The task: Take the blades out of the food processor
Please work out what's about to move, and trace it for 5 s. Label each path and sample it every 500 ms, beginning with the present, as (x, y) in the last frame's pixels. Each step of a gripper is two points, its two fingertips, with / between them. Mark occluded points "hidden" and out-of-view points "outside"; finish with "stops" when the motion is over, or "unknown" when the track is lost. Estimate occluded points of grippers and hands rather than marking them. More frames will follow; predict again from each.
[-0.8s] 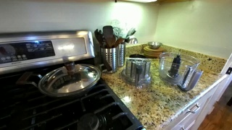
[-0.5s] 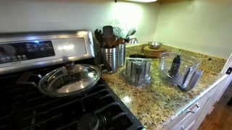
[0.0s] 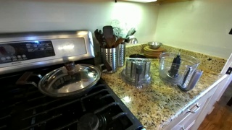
gripper: outside (210, 37)/(200, 37) (191, 42)/(180, 44) (186, 49)/(175, 51) (186, 54)/(175, 56) (186, 54)/(175, 56) (184, 57)/(173, 59) (183, 58)/(173, 60) (181, 61)/(173, 62) (179, 62)/(174, 63) (179, 61)/(174, 62)

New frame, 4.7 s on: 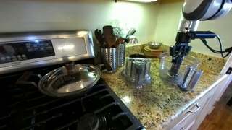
black food processor blade assembly: (175, 67) (177, 59) (180, 52) (181, 44) (176, 45) (170, 57) (165, 73) (158, 83) (154, 85) stops
gripper: (179, 62)/(174, 63) (180, 59)/(175, 60) (184, 50)/(179, 51) (185, 38)/(180, 39) (178, 37)/(174, 39) (175, 51)/(170, 53) (168, 65)/(163, 67) (162, 77)/(156, 79) (158, 78)/(151, 79) (165, 71)/(153, 75) (169, 56)/(156, 59)

